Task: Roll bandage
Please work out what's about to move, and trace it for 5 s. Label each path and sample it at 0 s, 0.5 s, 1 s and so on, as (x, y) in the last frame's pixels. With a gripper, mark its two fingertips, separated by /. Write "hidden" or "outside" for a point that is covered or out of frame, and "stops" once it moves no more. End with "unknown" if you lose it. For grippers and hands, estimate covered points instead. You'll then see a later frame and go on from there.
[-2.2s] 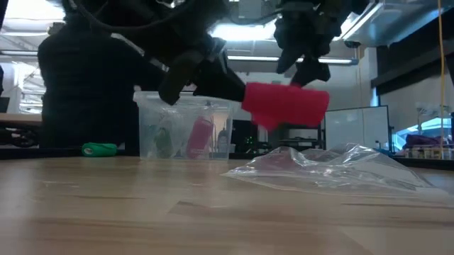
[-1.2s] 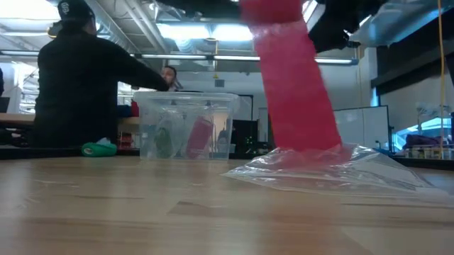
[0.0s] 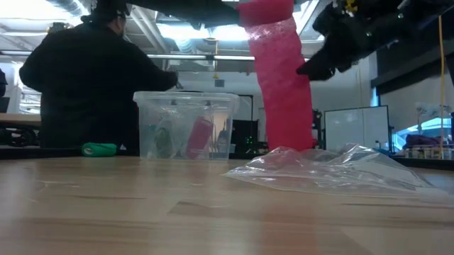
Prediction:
red elastic bandage: (281, 76) (281, 65) (281, 53) (270, 28) (256, 21) (260, 9) (262, 13) (259, 19) (262, 23) (269, 20) (262, 51)
robot's left gripper: (243, 19)/(243, 19) (243, 12)/(244, 12) outside outside (242, 7)/(242, 6) (246, 21)/(246, 21) (246, 39)/(246, 38) (240, 47)/(240, 47) (246, 59)/(246, 59) (254, 24)/(254, 23) outside
robot's right gripper: (296, 72)/(291, 81) (289, 73)/(288, 76) (280, 44)/(280, 44) (274, 3)/(274, 3) outside outside outside outside outside (245, 6)/(245, 6) (253, 59)/(253, 59)

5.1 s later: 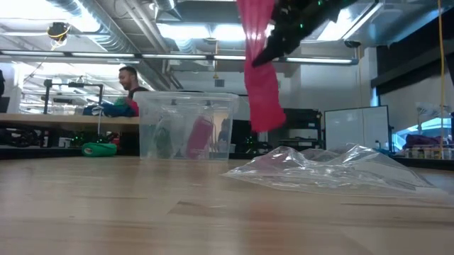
red elastic bandage: (260, 57) (256, 67) (260, 65) (253, 61) (240, 58) (239, 59) (238, 59) (238, 59) (242, 61) (247, 62) (252, 62)
robot's right gripper: (253, 67)/(253, 67) (254, 80)/(254, 80) (259, 74)/(259, 75) (252, 51)/(252, 62) (279, 35)/(274, 49) (292, 42)/(286, 55) (266, 54)/(265, 65) (245, 62)/(246, 69) (247, 69)/(247, 69) (263, 69)/(263, 69) (265, 66)/(265, 66)

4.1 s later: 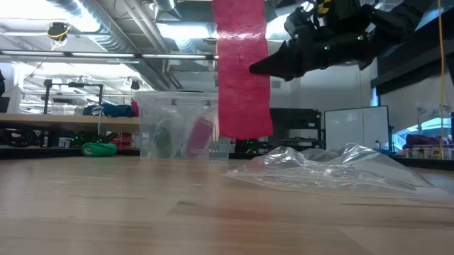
red elastic bandage: (243, 62) (248, 62) (253, 62) (270, 52) (271, 22) (262, 21) (262, 18) (265, 14) (264, 24) (259, 42) (253, 64)
robot's left gripper: outside outside outside (217, 10)/(218, 10) (225, 31)/(225, 31) (232, 36)/(232, 37) (237, 29)/(237, 29) (238, 15)/(238, 16) (234, 19)/(234, 20) (226, 42)/(226, 42) (222, 64)/(222, 64)
robot's right gripper: (250, 70)/(250, 70) (263, 69)/(263, 69) (265, 63)/(265, 63) (280, 22)/(280, 22) outside outside outside (244, 6)/(251, 20) (246, 23)/(255, 43) (239, 42)/(248, 61) (233, 55)/(239, 75)

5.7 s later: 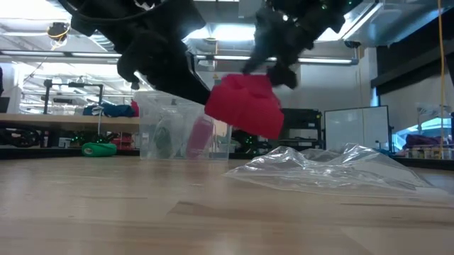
red elastic bandage: (245, 106) (247, 104) (262, 104) (269, 93) (262, 66) (256, 40) (248, 18) (241, 7) (238, 2) (249, 4) (258, 3)
clear plastic zip bag: (339, 172) (339, 172) (348, 170) (359, 172) (374, 179) (387, 184) stops
robot's left gripper: (216, 104)/(216, 104) (217, 101)/(217, 102) (218, 99)/(218, 99) (230, 28)/(230, 27) (217, 3)/(217, 2) (217, 2)/(217, 1) outside outside outside (230, 25)/(230, 24) (234, 10)/(234, 9)
robot's right gripper: (244, 73)/(253, 92) (246, 71)/(254, 91) (246, 47)/(252, 71) (318, 13)/(310, 31) (299, 15)/(293, 28) (268, 34)/(266, 41) outside outside outside outside outside

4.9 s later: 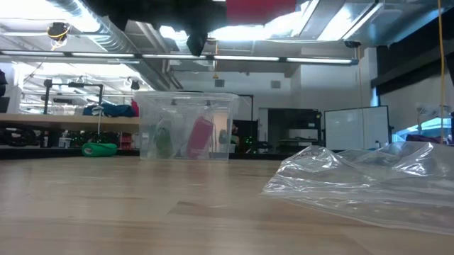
red elastic bandage: (258, 5) (250, 12) (248, 28) (244, 34) (237, 36) (229, 38) (222, 42) (220, 46) stops
robot's left gripper: (235, 18)/(234, 17) outside outside outside outside outside outside outside stops
robot's right gripper: outside outside (250, 22)/(250, 22) (248, 20)/(248, 20) (241, 32)/(241, 32) (243, 24)/(242, 31) (292, 6)/(283, 21) outside outside outside outside

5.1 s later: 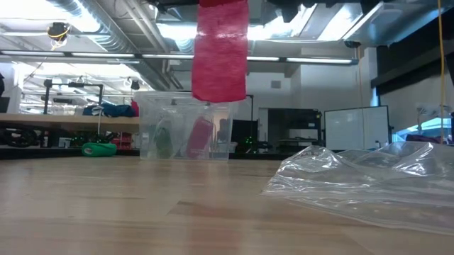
red elastic bandage: (221, 45) (221, 48) (217, 49) (216, 51) (216, 49) (236, 60) (229, 78) (232, 83) (236, 79) (233, 72) (229, 66)
robot's left gripper: (205, 1)/(206, 1) (205, 4)/(205, 3) (205, 5)/(205, 5) (205, 4)/(205, 3) (205, 2)/(205, 2) (185, 7)/(185, 1) (218, 26)/(220, 24) (210, 50)/(211, 52) (214, 31)/(215, 33) (216, 44)/(217, 48) (204, 64)/(204, 69)
robot's right gripper: outside outside outside outside/(244, 3) outside (262, 17)/(262, 18) (249, 36)/(249, 37) (250, 26)/(249, 27) (250, 26)/(250, 27) (244, 20)/(244, 20) outside

